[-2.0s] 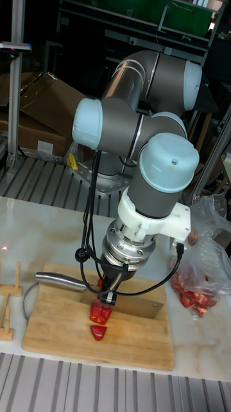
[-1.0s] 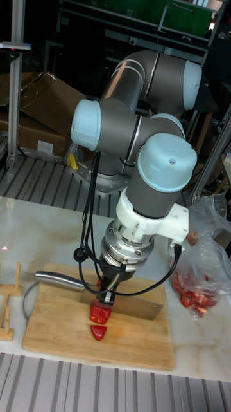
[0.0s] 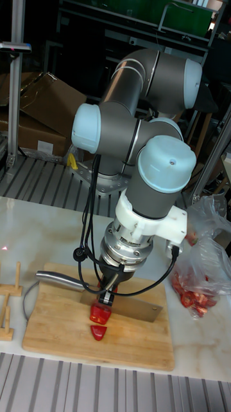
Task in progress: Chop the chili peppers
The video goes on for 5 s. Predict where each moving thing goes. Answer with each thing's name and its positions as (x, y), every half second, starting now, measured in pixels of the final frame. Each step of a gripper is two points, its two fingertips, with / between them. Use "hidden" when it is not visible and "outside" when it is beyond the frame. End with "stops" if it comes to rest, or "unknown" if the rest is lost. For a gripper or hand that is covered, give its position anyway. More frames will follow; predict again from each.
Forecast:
steel cleaver: (105, 299) (103, 301) (102, 303) (109, 305) (109, 306) (108, 306) (108, 306) (108, 306) (107, 307) stops
red chili pepper slice: (100, 315) (98, 316) (98, 318) (105, 320) (105, 321) stops
red chili pepper body: (107, 291) (105, 293) (104, 294) (111, 296) stops
robot gripper: (106, 303)/(107, 299) (105, 305)/(106, 301) (105, 307)/(107, 303) (113, 308)/(114, 304) (112, 309)/(114, 305) (112, 309)/(113, 305) (111, 309)/(112, 305) (112, 309)/(113, 306) stops

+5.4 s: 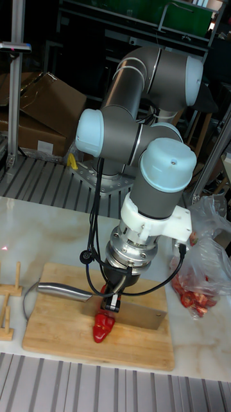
steel cleaver: (107, 308) (107, 308) (108, 308) (108, 309) (109, 309) (110, 310) (109, 310) (109, 310) (109, 312) (106, 314) (104, 313)
red chili pepper tip: (100, 335) (100, 335) (100, 335) (100, 335) (100, 335) (100, 335) (99, 335) (99, 336) (98, 339) (97, 342) (96, 343)
red chili pepper slice: (105, 323) (105, 323) (105, 323) (106, 323) (107, 323) (107, 324) (106, 324) (106, 325) (105, 327) (104, 329) (103, 331)
robot gripper: (112, 311)/(113, 307) (113, 310)/(114, 307) (114, 310)/(115, 307) (115, 311)/(116, 307) (116, 311)/(117, 307) (116, 311)/(117, 307) (114, 311)/(115, 307) (112, 311)/(113, 307) (112, 312)/(112, 308) (108, 313)/(109, 309) (106, 312)/(107, 308)

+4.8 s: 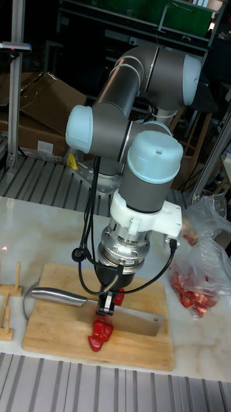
steel cleaver: (104, 314) (103, 310) (103, 307) (106, 300) (109, 292) (110, 288) (111, 289) (112, 289) (113, 289) stops
robot gripper: (106, 313)/(107, 310) (106, 309)/(107, 306) (106, 306)/(107, 302) (109, 299)/(110, 295) (112, 291)/(113, 287) (112, 287)/(113, 284) (111, 287)/(112, 284) (111, 287)/(112, 284) (110, 288)/(111, 284) (110, 289)/(111, 285) (109, 290)/(110, 286)

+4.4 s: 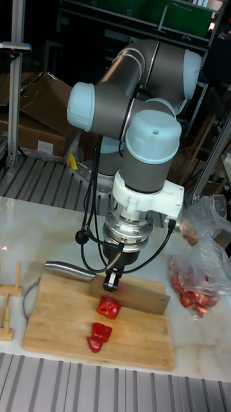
steel cleaver: (113, 290) (113, 291) (112, 292) (112, 293) (112, 293) (111, 294) (111, 295) (111, 296) stops
robot gripper: (110, 289)/(111, 285) (109, 290)/(110, 286) (108, 291)/(109, 287) (106, 292)/(108, 289) (105, 294)/(106, 290) (104, 295)/(106, 292) (104, 297)/(106, 293) (104, 298)/(105, 294) (104, 299)/(106, 295) stops

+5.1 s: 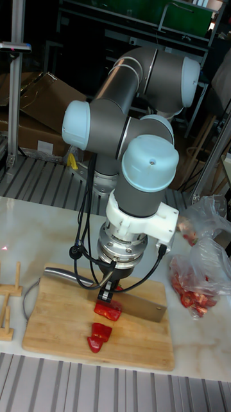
robot gripper: (105, 300)/(106, 297) (106, 300)/(108, 297) (108, 301)/(110, 297) (110, 301)/(112, 297) stops

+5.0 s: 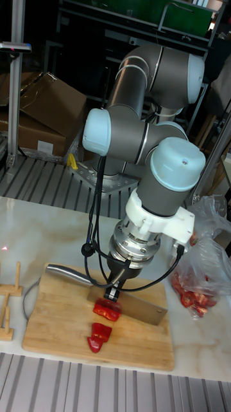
steel cleaver: (111, 297) (109, 298) (106, 299) (107, 300) (108, 301) (109, 302) (106, 302) (103, 303) (104, 303) (107, 304) (111, 305)
red chili pepper body: (110, 303) (107, 304) (105, 305) (106, 306) (108, 306) (110, 307) (107, 307) (104, 307) (104, 307) (108, 308) (111, 309)
robot gripper: (111, 299)/(113, 296) (109, 300)/(110, 296) (107, 300)/(108, 297) (107, 301)/(108, 297) (108, 301)/(109, 298) (109, 302)/(110, 298) (106, 302)/(107, 299) (104, 303)/(105, 299) (105, 303)/(107, 300) (109, 304)/(110, 300) (112, 304)/(113, 301)

